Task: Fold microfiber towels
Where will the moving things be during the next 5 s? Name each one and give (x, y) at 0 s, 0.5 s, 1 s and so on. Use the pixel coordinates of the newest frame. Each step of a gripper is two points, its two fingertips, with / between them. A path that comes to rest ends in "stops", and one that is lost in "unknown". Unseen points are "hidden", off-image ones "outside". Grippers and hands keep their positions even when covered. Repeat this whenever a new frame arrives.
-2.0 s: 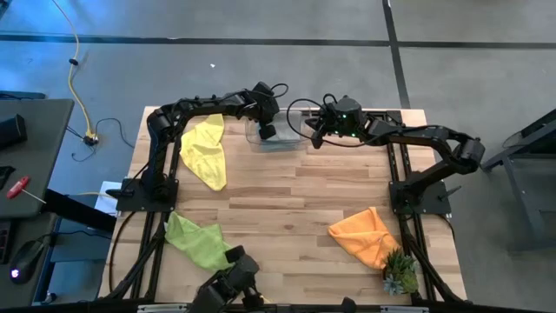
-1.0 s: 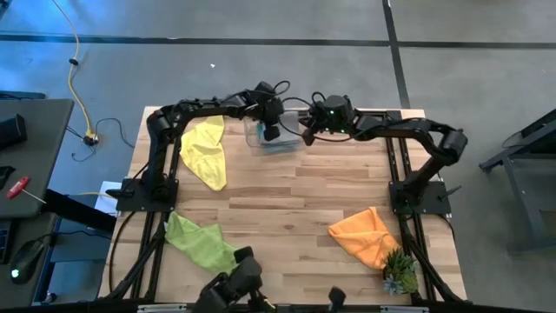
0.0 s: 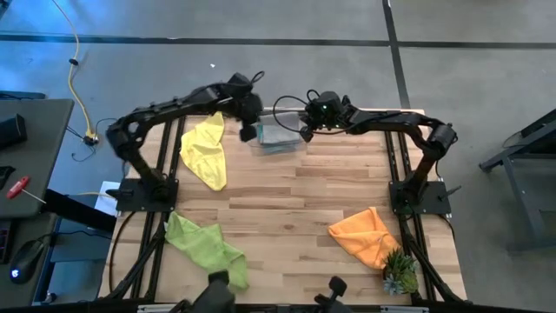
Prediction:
yellow microfiber towel: (205, 151) (205, 151) (205, 151) (205, 151) (205, 151) (205, 151) (210, 152) (229, 165) (244, 178) stops
robot's left gripper: (260, 122)/(260, 122) (257, 156)/(257, 156) (259, 146)/(259, 146) (231, 167)/(231, 168) (215, 179)/(219, 189) (220, 180)/(224, 187) (219, 174)/(219, 175) (232, 163)/(232, 163) (240, 170)/(240, 170) stops
robot's right gripper: (300, 119)/(300, 119) (308, 116)/(308, 116) (319, 127)/(319, 127) (314, 142)/(314, 142) (311, 153)/(311, 153) (310, 159)/(310, 159) (310, 160)/(310, 160) (308, 180)/(309, 178) (281, 205)/(285, 194) (249, 207)/(254, 192) (246, 193)/(251, 183)

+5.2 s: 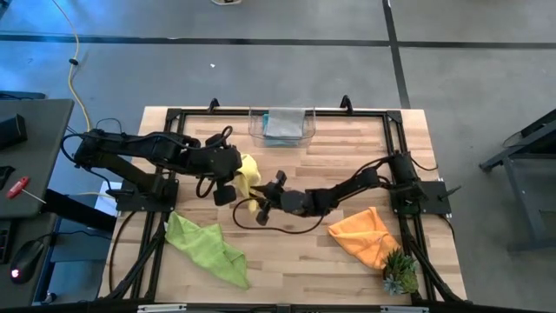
yellow microfiber towel: (246, 180) (245, 183) (253, 193) (264, 206) (271, 214) (273, 208) (277, 201) (280, 197) stops
robot's left gripper: (240, 172)/(240, 172) (238, 173)/(238, 173) (232, 179)/(232, 179) (233, 204)/(233, 204) (236, 188)/(236, 188) (233, 179)/(235, 184) (233, 170)/(234, 176) (230, 161)/(232, 171) (225, 160)/(227, 170) (239, 182)/(239, 184) (248, 206)/(247, 210)
robot's right gripper: (248, 192)/(250, 187) (260, 192)/(260, 192) (278, 185)/(278, 185) (295, 197)/(295, 197) (293, 180)/(293, 180) (294, 171)/(294, 171) (301, 161)/(301, 161) (301, 160)/(302, 159) (302, 162)/(305, 157) (300, 193)/(300, 192) (309, 216)/(309, 216)

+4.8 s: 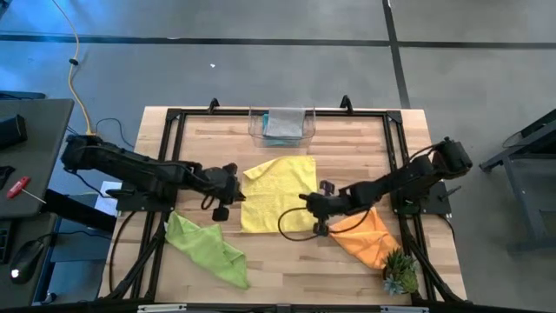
yellow microfiber towel: (281, 197) (281, 197) (281, 197) (280, 198) (279, 199) (279, 199) (274, 201) (272, 207) (272, 210) stops
robot's left gripper: (245, 198)/(245, 199) (248, 215)/(246, 223) (251, 228)/(248, 238) (247, 228)/(247, 229) (256, 228)/(256, 228) (254, 226)/(254, 226) (243, 223)/(243, 223) (236, 228)/(236, 228) (234, 221)/(234, 230) (238, 210)/(238, 211) (243, 193)/(243, 193)
robot's right gripper: (308, 210)/(308, 210) (310, 218)/(310, 218) (309, 214)/(309, 214) (307, 227)/(307, 227) (300, 247)/(301, 235) (307, 229)/(309, 222) (313, 229)/(313, 228) (313, 224)/(313, 224) (310, 232)/(310, 232) stops

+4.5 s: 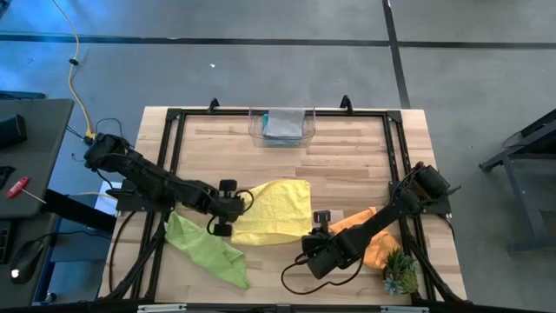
yellow microfiber towel: (273, 214) (273, 214) (273, 214) (272, 213) (272, 212) (272, 212) (272, 212) (272, 212) (271, 212) (269, 204) (266, 197)
robot's left gripper: (238, 210)/(238, 211) (243, 193)/(243, 193) (240, 201)/(240, 201) (242, 200)/(242, 200) (244, 183)/(244, 183) (244, 217)/(243, 219) (238, 229)/(236, 238) (235, 230)/(234, 234) (236, 230)/(236, 230) (236, 210)/(236, 210) (231, 193)/(231, 193)
robot's right gripper: (310, 234)/(310, 234) (309, 234)/(309, 234) (309, 234)/(309, 234) (308, 234)/(308, 234) (308, 234)/(308, 234) (308, 233)/(308, 233) (308, 233)/(308, 233) (308, 233)/(308, 233) (309, 233)/(309, 233) (316, 220)/(316, 220) (310, 198)/(310, 198)

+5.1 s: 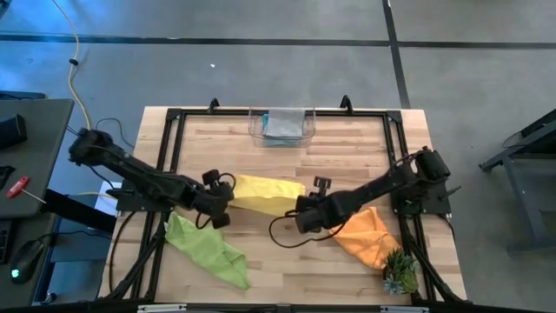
yellow microfiber towel: (266, 196) (265, 202) (265, 205) (265, 205) (266, 212) (266, 209) (266, 205) stops
robot's left gripper: (232, 197)/(232, 197) (227, 219)/(226, 226) (235, 217)/(234, 227) (235, 224)/(234, 226) (230, 238)/(230, 238) (234, 205)/(234, 205) (234, 191)/(234, 191) (229, 186)/(230, 192) (233, 200)/(233, 200) (232, 194)/(232, 199) (230, 193)/(229, 196)
robot's right gripper: (308, 199)/(308, 199) (303, 222)/(303, 222) (301, 229)/(301, 229) (301, 229)/(301, 229) (312, 235)/(312, 235) (302, 212)/(302, 212) (299, 195)/(299, 195) (305, 190)/(307, 182) (302, 193)/(303, 191) (300, 193)/(304, 184) (300, 189)/(301, 186)

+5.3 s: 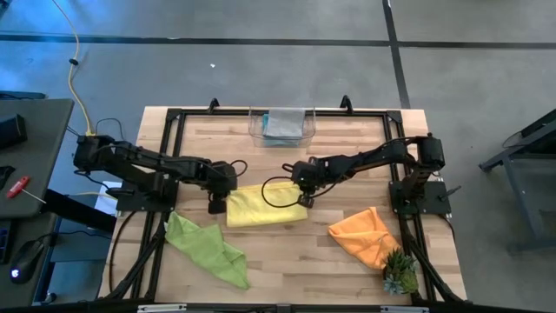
yellow microfiber towel: (266, 204) (263, 201) (261, 198) (260, 196) (260, 196) (260, 196) (260, 196) (264, 193) (267, 191) (271, 189) (276, 192)
robot's left gripper: (229, 193)/(229, 194) (226, 188)/(226, 188) (225, 182)/(225, 182) (224, 180)/(224, 180) (221, 175)/(222, 180) (232, 191)/(232, 191) (233, 195)/(233, 196) (237, 202)/(237, 202) (243, 197)/(243, 197) (230, 182)/(230, 182) (238, 204)/(238, 204)
robot's right gripper: (300, 187)/(300, 186) (297, 184)/(297, 184) (297, 178)/(297, 178) (294, 176)/(294, 176) (297, 171)/(300, 163) (287, 207)/(287, 205) (292, 195)/(292, 195) (300, 178)/(300, 178) (292, 179)/(292, 179) (283, 208)/(283, 208) (309, 200)/(309, 200)

